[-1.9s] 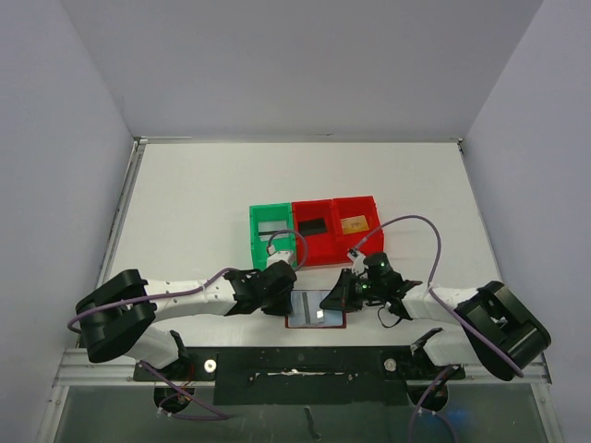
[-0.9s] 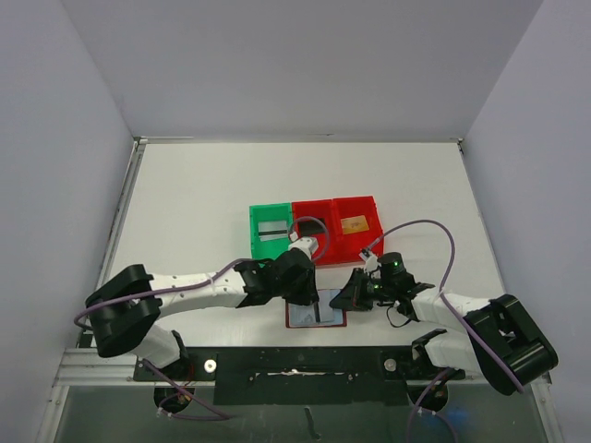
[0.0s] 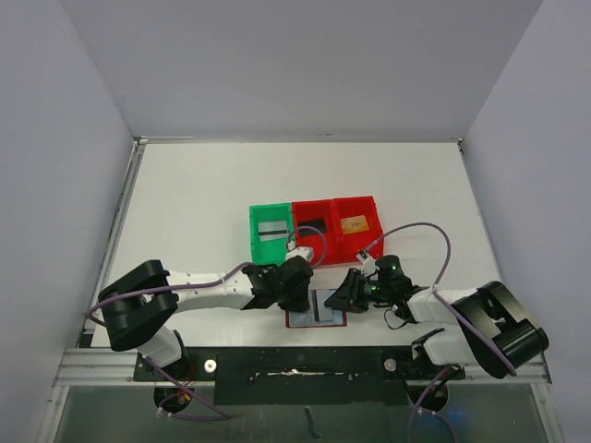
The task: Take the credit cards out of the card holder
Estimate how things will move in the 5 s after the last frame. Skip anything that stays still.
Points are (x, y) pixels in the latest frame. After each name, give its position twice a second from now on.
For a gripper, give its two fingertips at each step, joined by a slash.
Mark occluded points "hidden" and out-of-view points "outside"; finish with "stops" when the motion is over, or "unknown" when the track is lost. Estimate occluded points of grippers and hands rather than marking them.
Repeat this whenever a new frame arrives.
silver card with black stripe: (321, 306) (321, 306) (327, 305) (328, 281) hidden hidden hidden hidden hidden hidden hidden
robot's left gripper: (308, 307)/(308, 307) (308, 307)/(308, 307) (302, 305)/(303, 305) (284, 283)/(290, 283) (232, 273)/(246, 266) (227, 281)/(245, 272) (219, 285)/(238, 274) stops
robot's right gripper: (325, 304)/(327, 305) (324, 303)/(324, 303) (330, 302)/(330, 302) (329, 282)/(329, 282) (305, 261)/(305, 261) (279, 239)/(279, 239) (274, 227)/(274, 227) (273, 221)/(273, 221) (276, 225)/(275, 221) (276, 229)/(277, 221) (270, 223)/(275, 212)

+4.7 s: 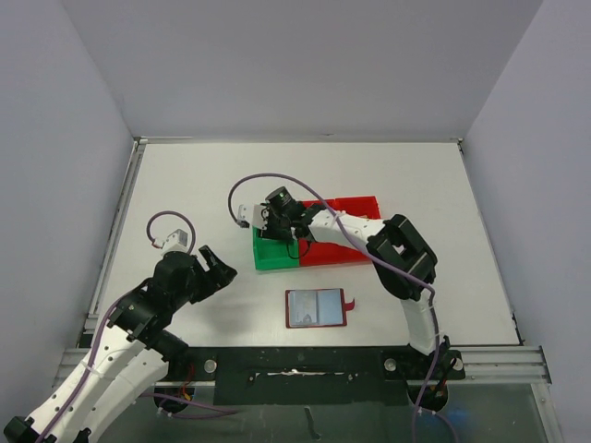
robot's right gripper: (276, 229)/(277, 219) (268, 222)/(274, 216) (265, 233)/(271, 231) (265, 236)/(271, 234) (266, 238)/(273, 237) (261, 232)/(274, 231) (260, 231)/(273, 229) (257, 236)/(271, 233) (263, 234)/(276, 232) (260, 227)/(277, 224) (261, 216)/(279, 212)

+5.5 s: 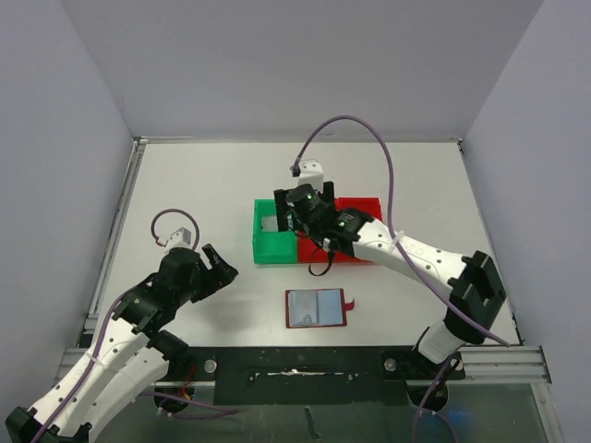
robot's left gripper: (216, 283)/(236, 272) (224, 279)/(243, 269) (227, 278)/(245, 267) (228, 279)/(246, 269) (233, 279)/(252, 269) (246, 280)/(263, 273) (276, 291)/(289, 288) (291, 297)/(301, 296) (297, 297)/(306, 296) stops
robot's right gripper: (284, 213)/(313, 208) (326, 246)/(354, 250) (299, 288)/(324, 291) (304, 297)/(322, 298) (305, 298)/(317, 299) (314, 297)/(314, 297) (314, 296)/(314, 296) (316, 296)/(316, 296) (316, 296)/(316, 296) (314, 295)/(317, 296) (315, 297)/(322, 299)

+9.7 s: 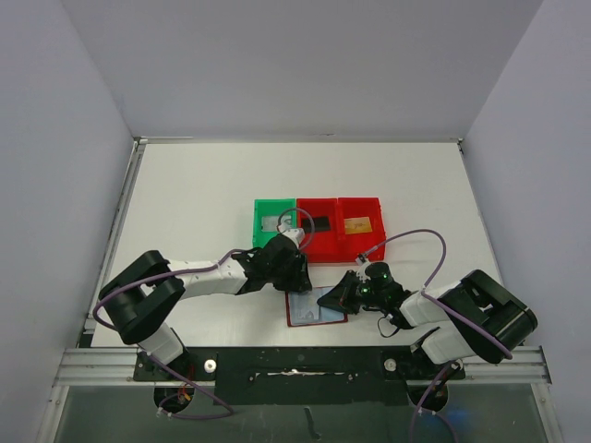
robot's left gripper: (302, 286)/(311, 287) (305, 287)/(312, 288) (315, 289)/(322, 290) (310, 301)/(316, 301) (327, 297)/(334, 297) (328, 295)/(336, 296) (321, 293)/(329, 293) (321, 299)/(330, 298) (325, 299)/(331, 297) (325, 300)/(327, 300) (326, 300)/(326, 300)
robot's right gripper: (320, 303)/(320, 303) (320, 303)/(320, 303) (320, 302)/(320, 302) (327, 294)/(331, 297) (344, 280)/(354, 287) (349, 285)/(356, 289) (344, 294)/(347, 296) (343, 300)/(343, 301) stops

